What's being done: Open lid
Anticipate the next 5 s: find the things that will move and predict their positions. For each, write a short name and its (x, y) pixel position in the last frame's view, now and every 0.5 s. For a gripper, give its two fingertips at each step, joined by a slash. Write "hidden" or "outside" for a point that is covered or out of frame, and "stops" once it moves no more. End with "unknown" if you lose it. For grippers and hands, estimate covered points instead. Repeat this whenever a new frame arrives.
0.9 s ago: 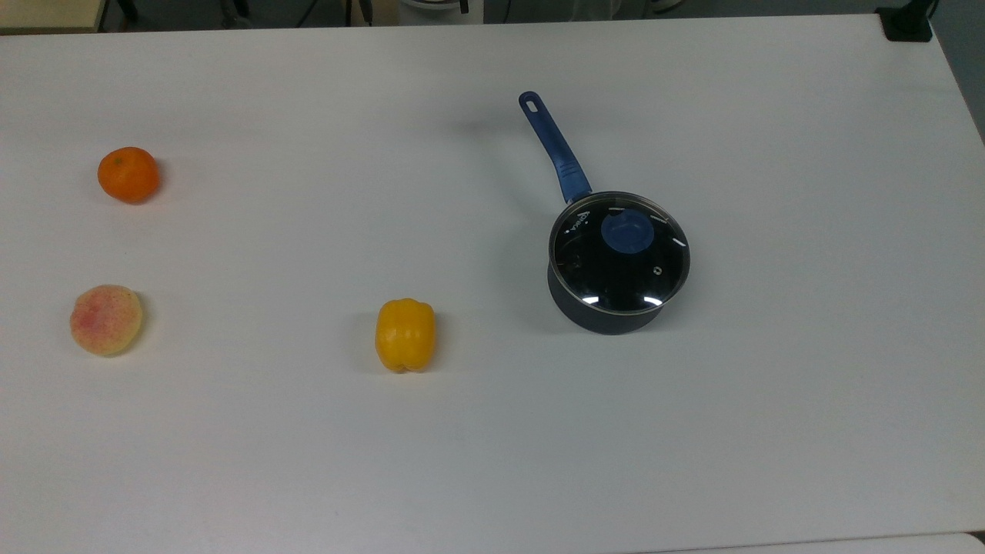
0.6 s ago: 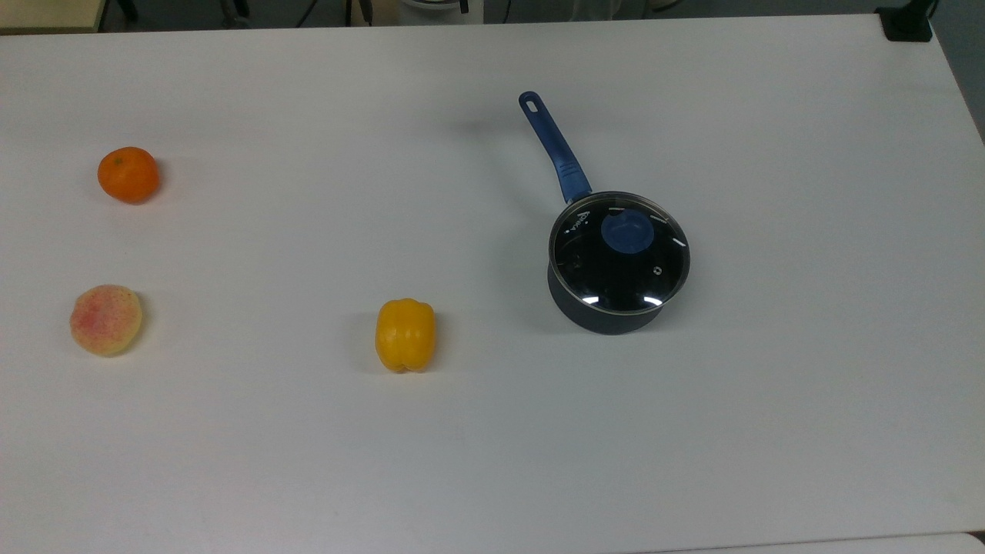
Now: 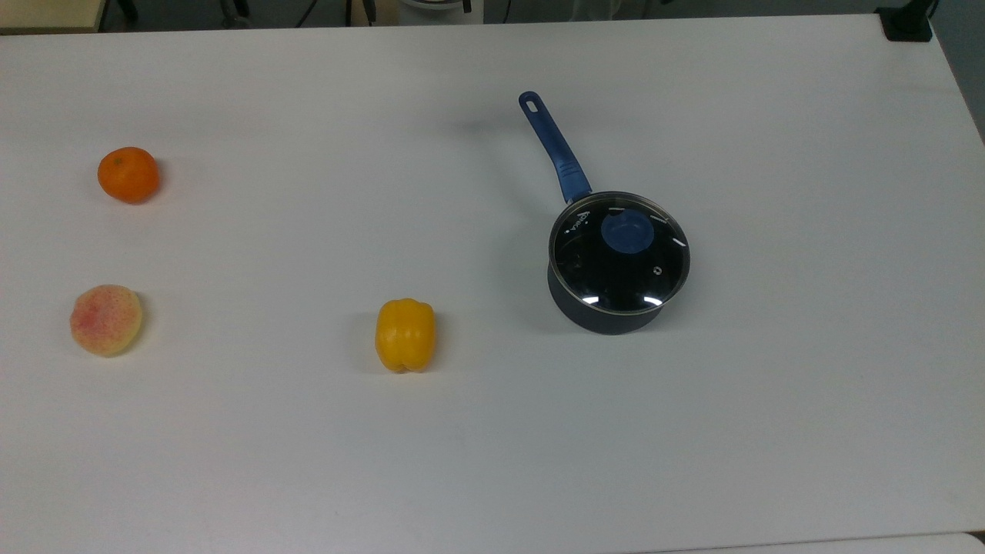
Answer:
glass lid with blue knob: (619, 252) (619, 252) (619, 252) (619, 252) (619, 252) (619, 252) (618, 252) (612, 241) (567, 187) (482, 84) (410, 42)
gripper: (376, 16)/(462, 8) (450, 34)/(534, 21) (528, 130)/(610, 125) (576, 192)/(654, 186) (588, 225)/(663, 219) (594, 240)/(664, 232) (603, 246)/(643, 242) (606, 244)/(640, 241) (557, 185)/(593, 184) (472, 85)/(509, 84) (391, 17)/(425, 14)

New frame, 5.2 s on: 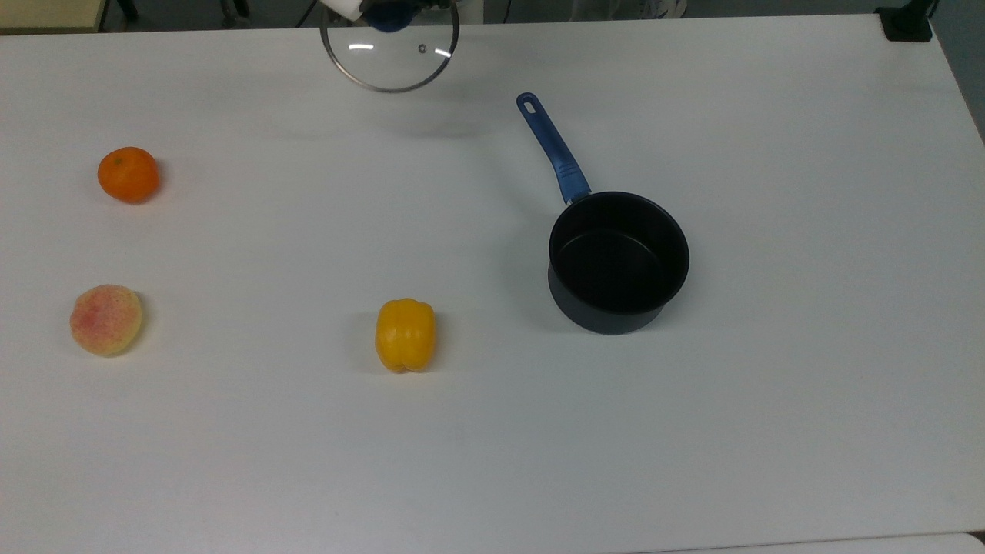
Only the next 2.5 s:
glass lid with blue knob: (389, 34) (366, 105) (371, 137) stops
gripper: (376, 23)/(410, 19) (353, 99)/(383, 98) (359, 131)/(387, 129) (346, 125)/(399, 127) (314, 84)/(383, 92) outside

